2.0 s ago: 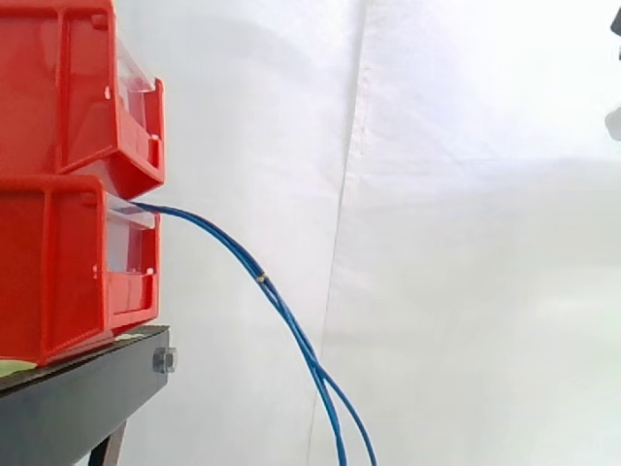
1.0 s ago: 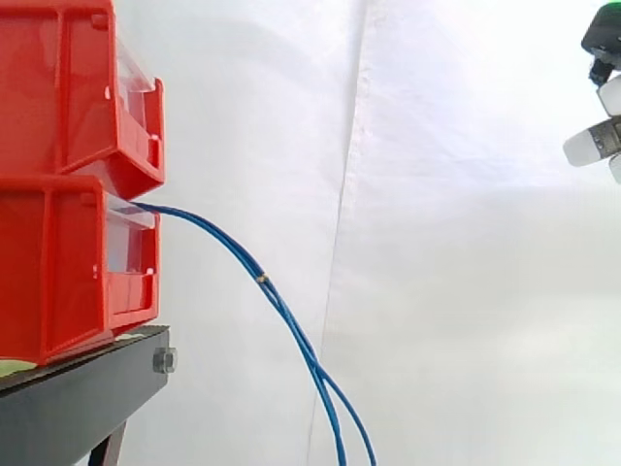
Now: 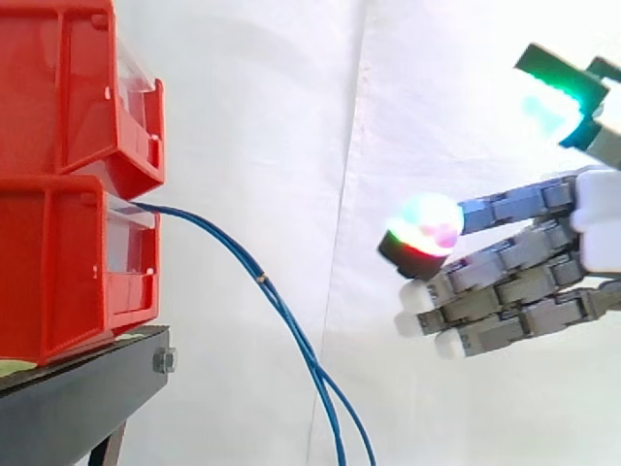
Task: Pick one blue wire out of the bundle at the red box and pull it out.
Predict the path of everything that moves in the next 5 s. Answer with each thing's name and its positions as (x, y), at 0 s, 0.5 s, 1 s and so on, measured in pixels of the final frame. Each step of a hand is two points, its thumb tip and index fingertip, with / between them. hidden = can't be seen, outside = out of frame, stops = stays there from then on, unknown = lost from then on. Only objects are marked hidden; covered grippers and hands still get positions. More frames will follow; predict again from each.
blue wire with yellow mark: (280, 302) (280, 302) (284, 300) (293, 294) (301, 288) (306, 287) (303, 292) (292, 301) (284, 306) stops
plain blue wire: (278, 307) (278, 307) (281, 304) (289, 295) (298, 287) (302, 285) (300, 292) (289, 301) (281, 306) stops
plain blue wire: (276, 306) (276, 306) (279, 303) (288, 295) (297, 288) (301, 286) (299, 292) (287, 301) (280, 306) (275, 306) (270, 306)
five-fingered robot hand: (540, 111)/(425, 219) (413, 202)/(305, 292) (341, 237)/(239, 314) (331, 247)/(251, 307) (321, 256)/(263, 300) (313, 265)/(271, 298) (310, 273)/(276, 303) (308, 276)/(276, 306) (306, 291)/(275, 324) (302, 297)/(272, 330) (295, 287)/(267, 316)

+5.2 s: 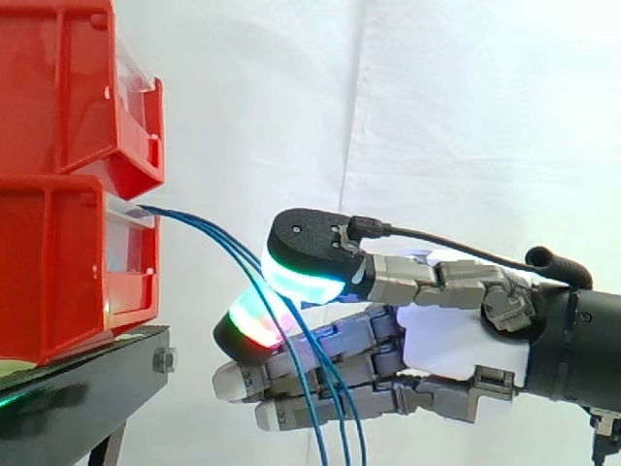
blue wire with yellow mark: (288, 303) (294, 294) (302, 294) (309, 293) (326, 276) (350, 247) (374, 218) (387, 198) (383, 196) stops
plain blue wire: (283, 304) (289, 292) (296, 291) (304, 291) (323, 275) (350, 249) (376, 221) (390, 201) (385, 199) stops
five-fingered robot hand: (291, 281)/(265, 309) (281, 257)/(255, 283) (298, 269)/(274, 296) (315, 281)/(292, 309) (330, 264)/(307, 292) (343, 228)/(319, 257) (355, 191)/(332, 220) (362, 168)/(340, 197) stops

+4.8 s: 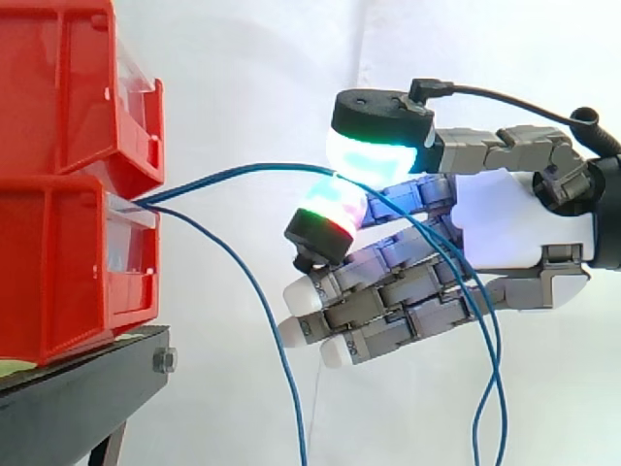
blue wire with yellow mark: (379, 196) (378, 198) (376, 199) (375, 198) (376, 198) (389, 183) (392, 182) (387, 191) (384, 197) (381, 203) (379, 204)
plain blue wire: (383, 200) (382, 201) (379, 202) (378, 201) (379, 201) (392, 186) (395, 184) (389, 194) (386, 199) (383, 205) (381, 207)
five-fingered robot hand: (359, 169)/(338, 197) (358, 171)/(336, 198) (359, 173)/(334, 200) (359, 173)/(335, 199) (359, 172)/(336, 198) (364, 149)/(341, 181) (368, 146)/(339, 180) (368, 158)/(336, 191) (369, 166)/(335, 196) (370, 174)/(335, 202) (370, 178)/(335, 205)

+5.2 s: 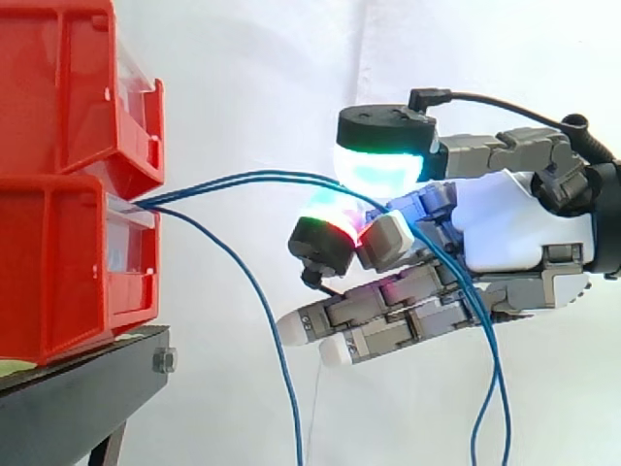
blue wire with yellow mark: (377, 204) (371, 206) (377, 202) (383, 210) (389, 237) (405, 217) (403, 214) stops
plain blue wire: (380, 207) (376, 211) (383, 207) (390, 215) (394, 239) (408, 218) stops
five-fingered robot hand: (370, 179)/(336, 206) (369, 184)/(333, 211) (376, 180)/(337, 208) (390, 190)/(349, 222) (417, 225)/(372, 256) (420, 202)/(376, 230) (416, 183)/(375, 227) (423, 181)/(375, 227) (428, 184)/(376, 227) (422, 196)/(375, 227) (411, 182)/(374, 226)

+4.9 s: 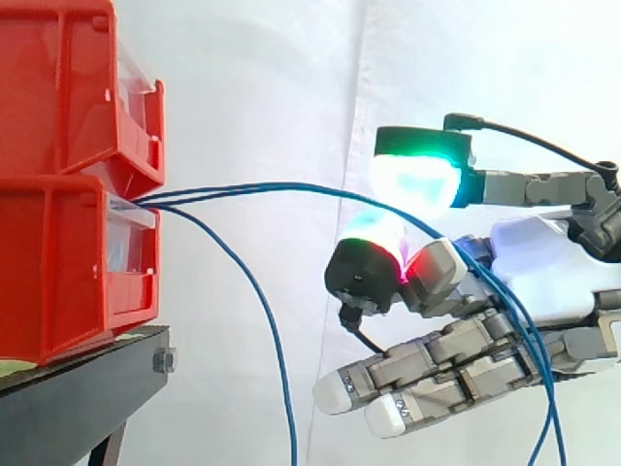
blue wire with yellow mark: (401, 214) (400, 213) (406, 209) (411, 206) (409, 205) (400, 208) (391, 213) (390, 218) (392, 215) stops
plain blue wire: (405, 217) (404, 216) (409, 212) (415, 208) (414, 208) (402, 210) (392, 215) (392, 220) (395, 217) stops
five-fingered robot hand: (408, 190)/(375, 226) (422, 149)/(374, 225) (428, 163)/(380, 221) (434, 177)/(387, 216) (436, 184)/(388, 217) (439, 199)/(386, 224) (432, 197)/(381, 232) (419, 187)/(376, 235) (414, 211)/(375, 232) (409, 231)/(375, 229) (400, 200)/(375, 229)

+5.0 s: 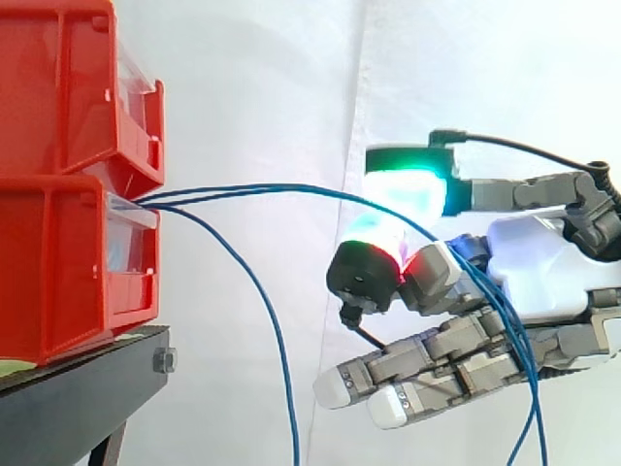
blue wire with yellow mark: (396, 214) (396, 213) (396, 213) (394, 215) (393, 217) (394, 217) (392, 213) (388, 208) (381, 213) (389, 209) (391, 208)
plain blue wire: (399, 217) (400, 216) (400, 216) (397, 218) (396, 219) (397, 219) (394, 216) (389, 215) (382, 224) (391, 222) (393, 221)
five-fingered robot hand: (400, 200)/(375, 229) (413, 160)/(374, 226) (422, 177)/(374, 227) (416, 191)/(374, 230) (413, 202)/(374, 232) (413, 203)/(374, 232) (411, 200)/(375, 230) (407, 196)/(373, 227) (405, 204)/(371, 235) (402, 181)/(374, 228) (416, 168)/(374, 227)

